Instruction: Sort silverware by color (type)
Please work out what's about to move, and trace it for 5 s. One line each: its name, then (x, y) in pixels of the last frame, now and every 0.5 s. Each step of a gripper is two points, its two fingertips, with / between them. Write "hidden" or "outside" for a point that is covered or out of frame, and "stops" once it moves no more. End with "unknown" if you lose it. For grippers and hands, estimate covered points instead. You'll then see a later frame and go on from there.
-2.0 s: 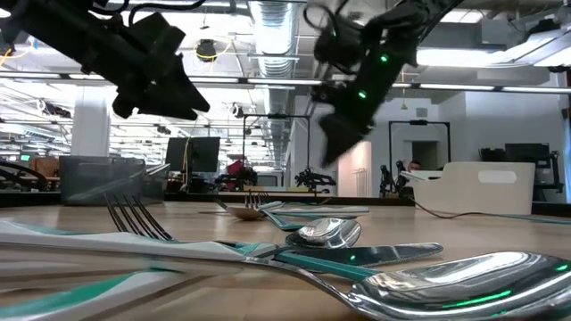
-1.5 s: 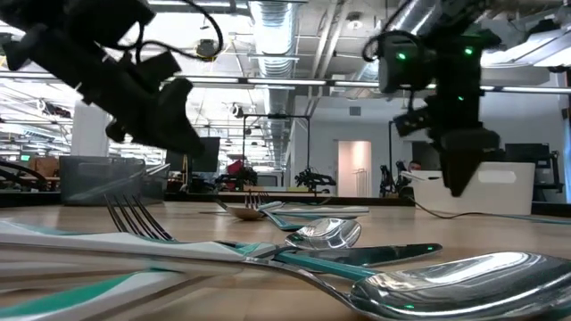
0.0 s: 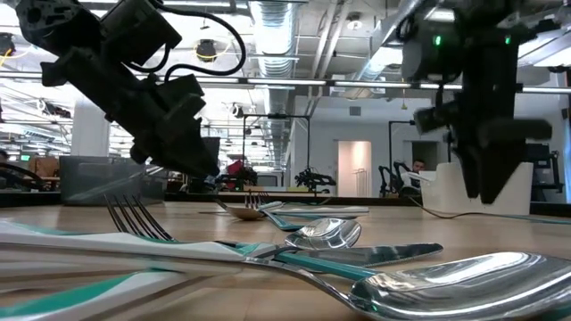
teal-handled fork: (489, 215) (489, 215) (424, 181) (286, 54) (263, 57) (211, 61) (84, 51) hidden hidden hidden (3, 153)
robot's left gripper: (207, 177)/(217, 175) (194, 186)/(204, 185) (225, 152)/(233, 146) (257, 88)/(262, 79) (264, 70)/(264, 61) (255, 74)/(255, 74) (126, 63)/(126, 63) outside outside outside outside
robot's right gripper: (490, 202)/(476, 195) (482, 226)/(474, 221) (405, 178)/(404, 178) (283, 41)/(283, 42) (253, 30)/(253, 33) (254, 10)/(255, 20) (292, 26)/(292, 44) (296, 51)/(298, 68) (302, 61)/(304, 76) (298, 56)/(301, 73) (301, 62)/(305, 78)

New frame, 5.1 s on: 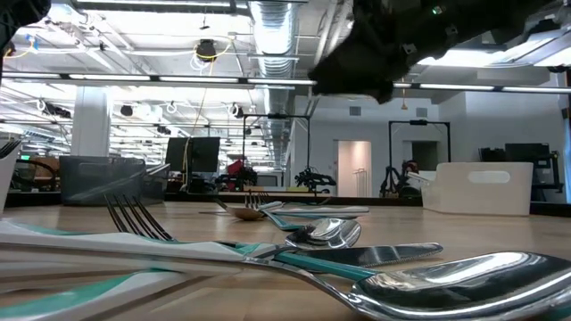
white plastic bin: (5, 177) (5, 177) (4, 162) stops
gray-handled knife: (290, 212) (290, 212) (290, 212) (290, 212) (290, 212) (290, 212) (290, 212) (290, 212) (290, 212) (304, 198) (353, 128)
white-handled spoon: (255, 210) (255, 210) (255, 210) (255, 210) (255, 210) (255, 210) (255, 210) (255, 210) (255, 210) (254, 208) (233, 205)
teal-handled fork: (299, 212) (299, 212) (299, 212) (299, 212) (299, 212) (299, 212) (299, 212) (299, 212) (299, 212) (311, 213) (316, 213)
robot's left gripper: outside (41, 31)/outside outside (19, 32)/outside (209, 69)/(211, 60) (220, 18)/(223, 10) (207, 54)/(212, 52) (213, 100)/(218, 99) (198, 120)/(202, 120) (198, 117)/(203, 116) (219, 100)/(225, 96)
robot's right gripper: (310, 75)/(314, 89) (360, 96)/(366, 105) (362, 92)/(368, 102) (401, 113)/(403, 122) outside outside outside (404, 125)/(413, 134) (324, 191)/(332, 193) (344, 214)/(347, 213) (362, 132)/(364, 135)

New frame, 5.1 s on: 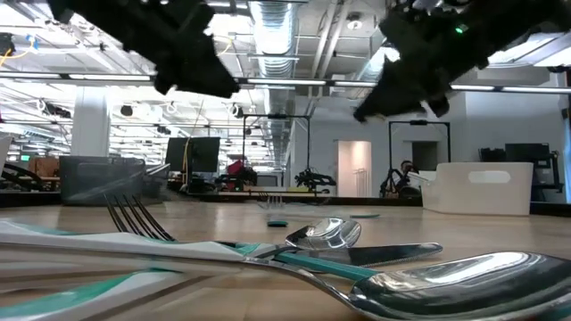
gray-handled knife: (364, 111) (341, 95) (317, 79) (269, 81) (182, 110) (128, 135) (125, 155) (122, 175) (120, 183) stops
white-handled spoon: (227, 204) (236, 212) (245, 220) (250, 225) (250, 225) (250, 225) (250, 225) (250, 225) (250, 225) (281, 223) (360, 161)
robot's left gripper: (232, 95)/(238, 91) (293, 64)/(301, 53) (296, 67)/(302, 58) (291, 79)/(291, 78) (170, 95)/(171, 95) (142, 136)/(143, 136) (133, 138)/(142, 142) (203, 97)/(208, 92) (201, 72)/(205, 66) (198, 75)/(203, 70) (214, 114)/(220, 113)
robot's right gripper: (356, 117)/(360, 119) (331, 92)/(337, 95) (307, 90)/(314, 90) (307, 76)/(327, 80) (321, 76)/(347, 84) (315, 96)/(339, 105) (317, 97)/(341, 107) (323, 158)/(340, 173) (248, 210)/(261, 205) (275, 234)/(277, 232) (347, 155)/(348, 154)

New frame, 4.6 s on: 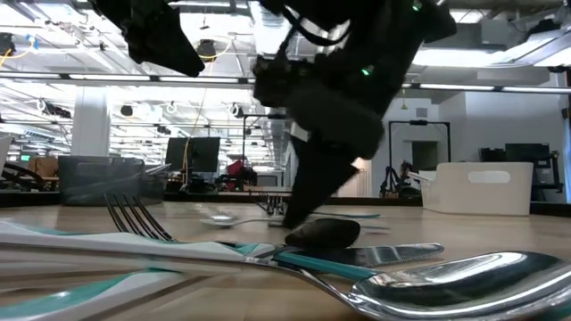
white-handled spoon: (290, 222) (378, 146) (437, 142) (448, 176) (451, 185) stops
teal-handled fork: (317, 213) (317, 213) (317, 213) (317, 213) (317, 213) (317, 213) (321, 213) (344, 211) (367, 209) (397, 203) (457, 177)
teal-handled fork: (277, 213) (277, 213) (277, 213) (277, 213) (277, 213) (277, 213) (280, 213) (297, 213) (313, 213) (336, 213) (383, 212)
robot's left gripper: (198, 75)/(203, 70) (213, 126)/(220, 125) (232, 151)/(240, 151) (241, 166)/(250, 165) (243, 167)/(251, 166) (243, 167)/(252, 165) (244, 166)/(253, 163) (244, 166)/(252, 164) (243, 167)/(251, 165) (244, 164)/(252, 163) (247, 161)/(256, 158)
robot's right gripper: (290, 227)/(291, 226) (365, 140)/(366, 140) (438, 137)/(440, 137) (462, 157)/(468, 155) (415, 150)/(425, 150) (360, 143)/(365, 147) (323, 172)/(329, 176) (310, 210)/(315, 210) (318, 224)/(318, 224) (386, 205)/(386, 205) (455, 184)/(455, 184)

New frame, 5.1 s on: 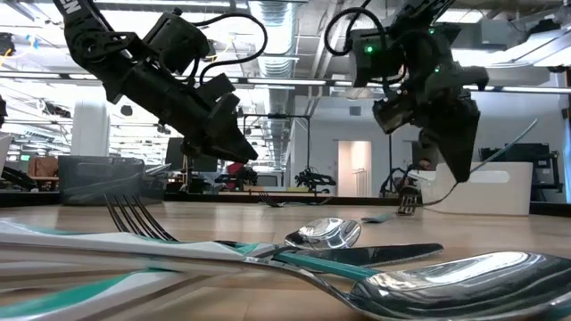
teal-handled fork: (469, 172) (401, 157) (333, 141) (288, 138) (278, 152) (206, 137) (40, 78) hidden hidden hidden hidden
robot's left gripper: (248, 161)/(256, 158) (250, 159)/(258, 156) (261, 137)/(270, 130) (260, 130)/(270, 124) (266, 117)/(270, 115) (233, 134)/(233, 134) (84, 59)/(84, 59) outside outside (73, 94)/(59, 80) (190, 57)/(186, 47)
robot's right gripper: (464, 179)/(464, 180) (300, 132)/(300, 133) (276, 123)/(277, 123) (286, 125)/(286, 125) (286, 126)/(286, 125) (289, 129)/(296, 129) (298, 130)/(307, 129) (312, 146)/(319, 145) (337, 174)/(343, 170) (382, 195)/(376, 188) (405, 192)/(396, 191)

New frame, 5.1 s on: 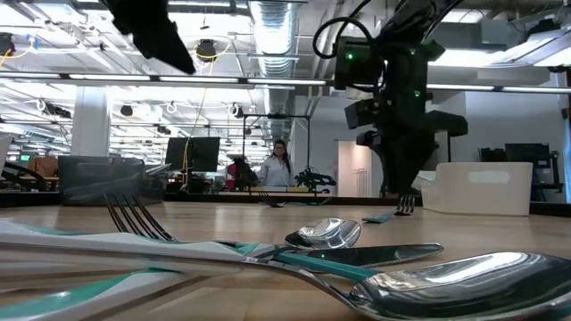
teal-handled fork: (393, 212) (382, 212) (371, 211) (365, 212) (359, 212) (354, 212) (351, 213) (349, 213) (339, 192) (315, 138) (307, 109)
robot's left gripper: (194, 71)/(191, 64) (219, 85)/(219, 80) (219, 85)/(219, 81) (220, 86)/(220, 82) (225, 83)/(226, 79) (232, 79)/(234, 73) (232, 79)/(234, 74) (228, 90)/(230, 86) (232, 100)/(236, 94) (258, 63)/(263, 56) (278, 92)/(279, 84)
robot's right gripper: (404, 193)/(396, 192) (397, 211)/(389, 209) (367, 198)/(361, 196) (377, 204)/(369, 201) (375, 211)/(368, 207) (367, 228)/(362, 225) (373, 212)/(372, 212) (373, 212)/(360, 208) (365, 212)/(364, 212) (315, 140)/(316, 139) (311, 108)/(311, 106)

